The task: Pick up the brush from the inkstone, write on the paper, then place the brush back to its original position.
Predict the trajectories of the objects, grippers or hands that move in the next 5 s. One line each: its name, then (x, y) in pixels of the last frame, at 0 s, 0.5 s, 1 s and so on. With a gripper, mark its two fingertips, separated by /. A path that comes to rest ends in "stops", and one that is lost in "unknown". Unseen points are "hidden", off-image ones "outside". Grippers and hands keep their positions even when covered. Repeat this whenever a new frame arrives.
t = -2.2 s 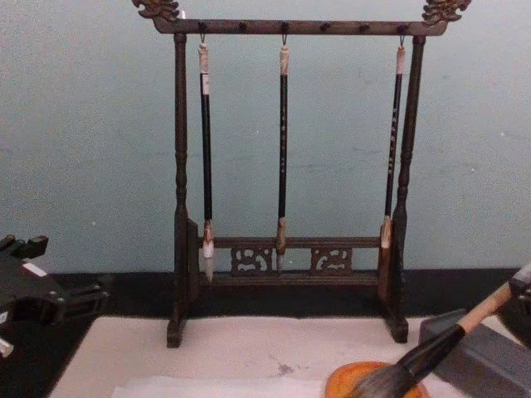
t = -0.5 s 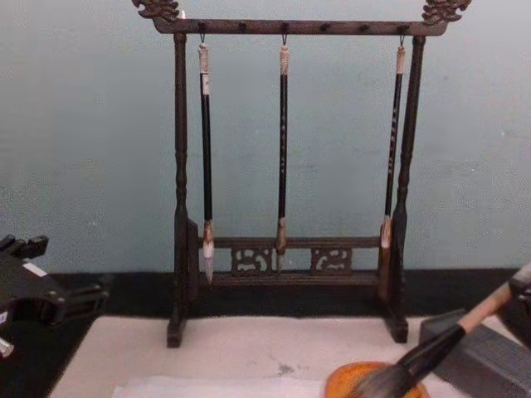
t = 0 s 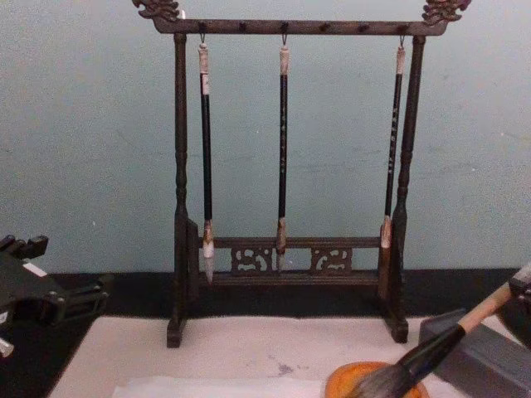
right gripper: (514, 287)/(529, 250) (514, 287)/(529, 250) (529, 278)/(529, 244) outside outside (529, 292)/(524, 255) (529, 289)/(507, 253) (529, 287)/(501, 251) (523, 280)/(506, 259) (513, 272)/(514, 268) (513, 272)/(514, 268)

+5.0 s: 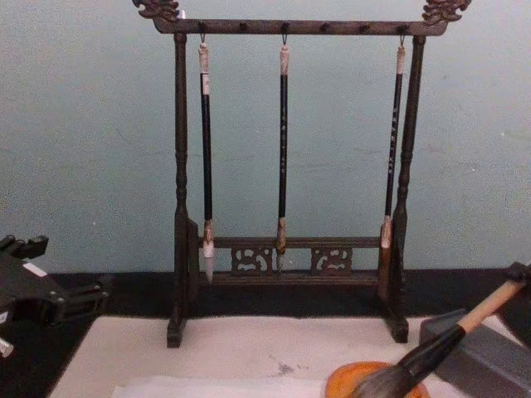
large calligraphy brush with wooden handle: (436, 345) (434, 335) (435, 307) (430, 277) (410, 257) (395, 266) (390, 281) (392, 289) (390, 285) (387, 279) (361, 293)
right gripper: (513, 272)/(514, 268) (507, 260)/(509, 256) (500, 221)/(504, 217) (476, 168)/(482, 166) (433, 135)/(441, 134) (399, 139)/(409, 137) (386, 153)/(398, 150) (388, 162)/(400, 158) (384, 159)/(397, 155) (379, 153)/(392, 149) (349, 161)/(362, 157)

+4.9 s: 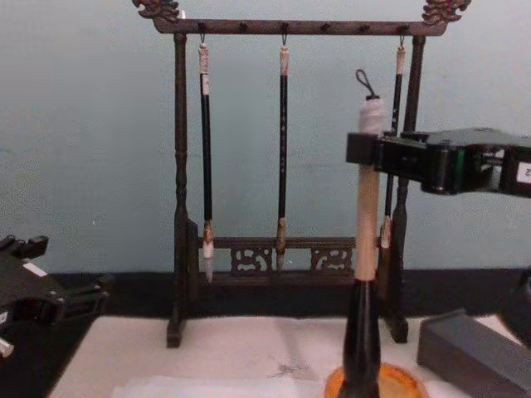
large calligraphy brush with wooden handle: (364, 281) (348, 340) (370, 347) (399, 332) (379, 296) (344, 309) (375, 331) (406, 317) (422, 302) (379, 289) (363, 315)
right gripper: (354, 148)/(368, 145) (328, 210)/(341, 203) (358, 222)/(371, 216) (391, 208)/(403, 202) (373, 164)/(387, 161) (336, 172)/(350, 167) (370, 199)/(383, 194) (402, 189)/(416, 184) (419, 175)/(432, 170) (376, 156)/(389, 152) (357, 181)/(371, 177)

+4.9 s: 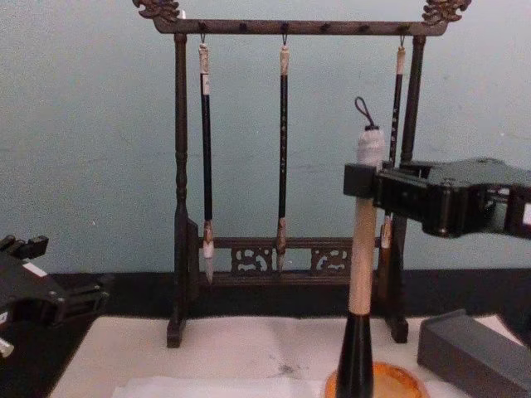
large calligraphy brush with wooden handle: (358, 314) (381, 319) (404, 323) (427, 328) (425, 282) (423, 236) (431, 216) (444, 226) (447, 226) (457, 229) (457, 282)
right gripper: (352, 180)/(366, 175) (376, 188)/(390, 183) (400, 195)/(414, 190) (424, 203)/(438, 198) (441, 154)/(454, 151) (458, 105)/(470, 104) (483, 88)/(493, 88) (502, 106)/(511, 106) (506, 109)/(514, 110) (523, 124)/(528, 125) (523, 185)/(528, 184)

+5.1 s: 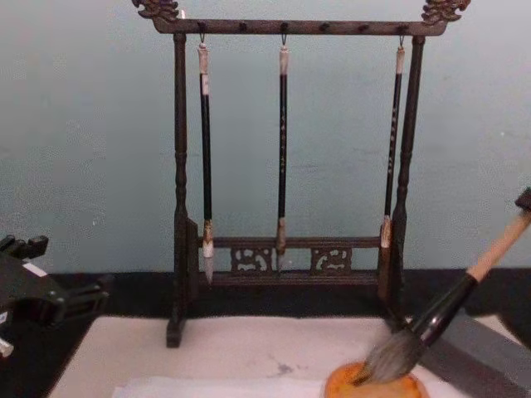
large calligraphy brush with wooden handle: (456, 295) (448, 308) (439, 318) (435, 326) (436, 330) (436, 331) stops
right gripper: (522, 200)/(527, 198) (519, 222)/(523, 220) (509, 235)/(513, 232) (505, 245)/(509, 242) (507, 251)/(511, 247) (508, 253)/(512, 249) (509, 255)/(512, 250) (529, 270)/(502, 245) (529, 266)/(499, 233) (529, 259)/(522, 227) outside

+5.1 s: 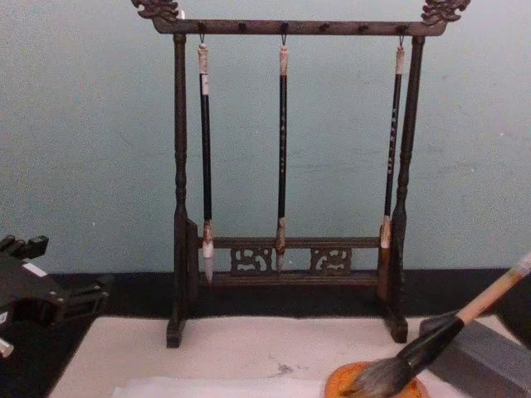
right gripper: outside outside (478, 254)/(529, 226) (480, 303)/(529, 265) (480, 311)/(529, 273) stops

